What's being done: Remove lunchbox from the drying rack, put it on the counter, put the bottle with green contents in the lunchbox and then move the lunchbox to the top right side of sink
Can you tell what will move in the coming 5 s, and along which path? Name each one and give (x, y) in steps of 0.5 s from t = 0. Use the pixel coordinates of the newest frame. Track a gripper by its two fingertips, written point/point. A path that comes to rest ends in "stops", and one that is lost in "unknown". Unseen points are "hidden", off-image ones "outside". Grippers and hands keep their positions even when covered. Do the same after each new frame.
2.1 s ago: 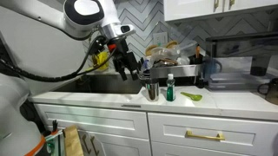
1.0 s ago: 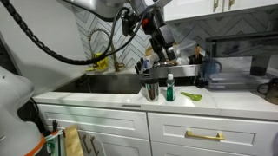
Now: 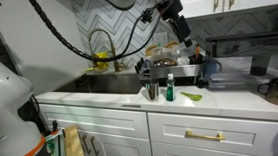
clear plastic lunchbox: (183, 49) (183, 49) (183, 49) (182, 49) (180, 46) (172, 44) (166, 47) (176, 60) (185, 72) (189, 82) (193, 91)
gripper: (190, 46)/(183, 43) (190, 44)/(185, 37) (189, 49)/(185, 41) (189, 52)/(186, 47) (188, 50)/(188, 49) (179, 45)/(179, 44) (175, 50)/(174, 50) (182, 61)/(181, 60) (190, 77)/(190, 76) (193, 98)/(193, 97) (191, 109)/(191, 108)

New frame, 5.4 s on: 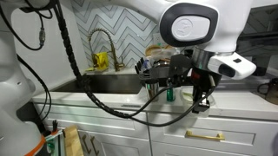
clear plastic lunchbox: (196, 99) (196, 97) (196, 95) stops
green plastic spoon: (192, 97) (193, 95) (193, 93) stops
gripper: (195, 113)/(195, 112) (198, 107)/(198, 106) (196, 102)/(196, 101) (199, 94)/(195, 85) (184, 72)/(174, 62) (180, 70)/(169, 60) (173, 74)/(159, 64) (175, 78)/(158, 70) (177, 80)/(160, 74) (175, 83)/(162, 78) (171, 85)/(165, 83)

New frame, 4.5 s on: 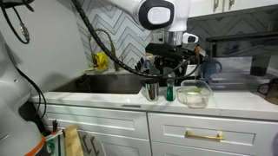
bottle of green liquid: (171, 88) (170, 88) (171, 88) (184, 75) (192, 71) (192, 77) (192, 83) (192, 86) stops
gripper: (175, 83)/(162, 78) (171, 85)/(165, 83) (173, 83)/(166, 81) (182, 59)/(174, 58) (195, 69)/(187, 67) (198, 75)/(192, 72) (194, 78)/(188, 75) (201, 71)/(188, 64) (201, 73)/(187, 65) (200, 83)/(186, 73) (205, 103)/(193, 90)

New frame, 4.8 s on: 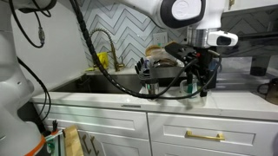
clear plastic lunchbox: (195, 92) (195, 93) (194, 94) (193, 93) (188, 81) (169, 60) (151, 39) (150, 39) (149, 39) (146, 40) (134, 45)
bottle of green liquid: (192, 86) (192, 86) (191, 85) (191, 82) (186, 73) (168, 53) (149, 32) (149, 33) (148, 34) (145, 36) (134, 42)
gripper: (203, 95)/(190, 84) (206, 107)/(195, 94) (201, 110)/(197, 103) (202, 104)/(201, 103) (201, 90)/(200, 90) (184, 63)/(183, 63) (161, 45)/(161, 45) (158, 45)/(157, 44) (158, 45)/(157, 44) (153, 45)/(152, 45) (135, 51)/(134, 51)

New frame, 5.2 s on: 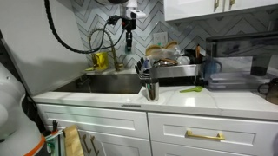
clear plastic lunchbox: (129, 47) (130, 48) (128, 49) (124, 52) (129, 55) (133, 59) (138, 63) (141, 65) (144, 66) stops
bottle of green liquid: (129, 45) (130, 45) (129, 46) (126, 50) (130, 54) (134, 58) (138, 61) (142, 63) hidden hidden hidden
gripper: (130, 52)/(130, 52) (130, 53)/(130, 52) (128, 53)/(128, 53) (123, 58)/(123, 58) (126, 59)/(126, 59) (129, 63)/(129, 62) (132, 65)/(133, 65) (135, 66)/(135, 66) (137, 67)/(137, 67) stops

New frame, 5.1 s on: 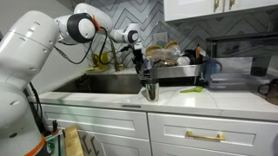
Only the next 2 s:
gripper: (138, 68)/(140, 66) (134, 62)/(138, 57) (132, 52)/(134, 49) (133, 46)/(131, 46) (128, 42)/(123, 42)

